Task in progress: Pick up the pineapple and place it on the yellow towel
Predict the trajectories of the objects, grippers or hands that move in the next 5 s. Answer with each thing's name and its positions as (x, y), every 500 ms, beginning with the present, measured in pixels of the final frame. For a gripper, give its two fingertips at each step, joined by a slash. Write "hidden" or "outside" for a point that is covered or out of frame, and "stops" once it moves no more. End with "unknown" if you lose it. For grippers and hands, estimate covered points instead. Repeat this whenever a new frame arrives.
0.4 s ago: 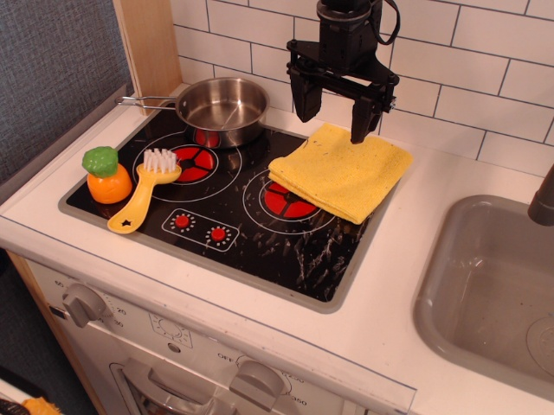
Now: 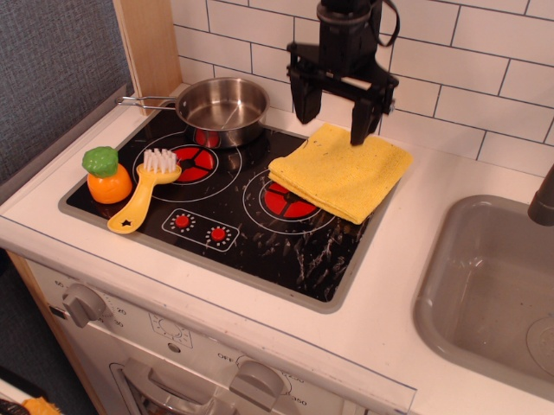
orange toy pineapple with green top: (107, 176) (107, 176) (107, 176) (107, 176) (107, 176) (107, 176) (107, 176) (111, 170) (179, 122) (329, 140) (350, 145)
black robot gripper: (306, 122)/(357, 144) (257, 129)/(310, 148) (209, 137)/(264, 152) (160, 144)/(217, 157) (116, 146)/(173, 159) (73, 146)/(130, 162) (72, 180)/(126, 193) (80, 173)/(120, 183) (155, 131)/(191, 131) (301, 143)/(336, 154) (319, 140)/(357, 156)

